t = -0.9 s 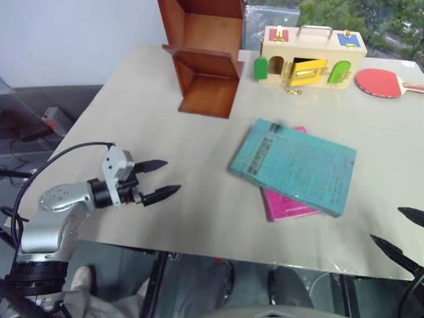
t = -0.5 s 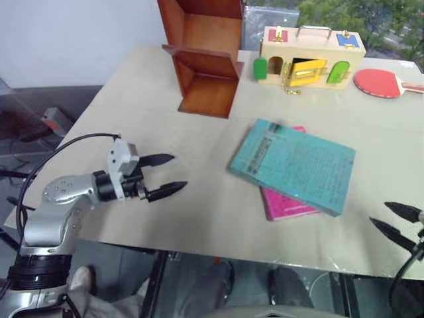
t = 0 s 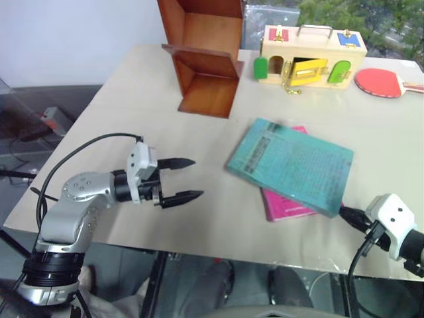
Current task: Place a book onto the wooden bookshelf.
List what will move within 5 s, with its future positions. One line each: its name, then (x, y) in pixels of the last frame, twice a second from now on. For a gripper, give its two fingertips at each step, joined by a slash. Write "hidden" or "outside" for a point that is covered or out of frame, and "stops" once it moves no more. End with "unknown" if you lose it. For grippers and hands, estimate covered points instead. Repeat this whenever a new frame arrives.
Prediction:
teal book: (291, 166) (274, 160) (271, 160) (275, 161) (277, 160) (264, 116) (246, 48) (227, 17) (225, 17) (205, 29) (207, 38)
left gripper: (196, 162)/(204, 192) (203, 170)/(212, 196) (237, 186)/(242, 183) (248, 174)/(254, 158) (249, 170)/(254, 159) (242, 126)/(246, 122) (244, 50)/(246, 62) (246, 21)/(250, 41) (249, 20)/(253, 40) (227, 31)/(230, 51) (229, 40)/(232, 66)
right gripper: (341, 206)/(339, 211) (304, 204)/(303, 207) (341, 196)/(315, 231) (322, 175)/(298, 215) (319, 170)/(295, 211) (316, 157)/(290, 197) (311, 139)/(283, 178) (304, 124)/(275, 161) (299, 110)/(269, 146) (312, 76)/(276, 108) (329, 62)/(290, 92)

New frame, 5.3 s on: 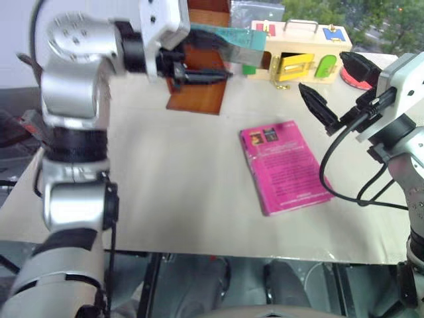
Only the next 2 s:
teal book: (208, 42) (214, 36) (202, 34) (200, 38) (205, 41)
left gripper: (230, 45)/(233, 75) (285, 61)/(285, 69) (267, 60)/(267, 69) (243, 108)/(247, 119) (187, 160)/(203, 177)
right gripper: (340, 53)/(299, 83) (358, 49)/(312, 81) (365, 56)/(318, 84) (361, 95)/(320, 121) (381, 172)/(350, 195)

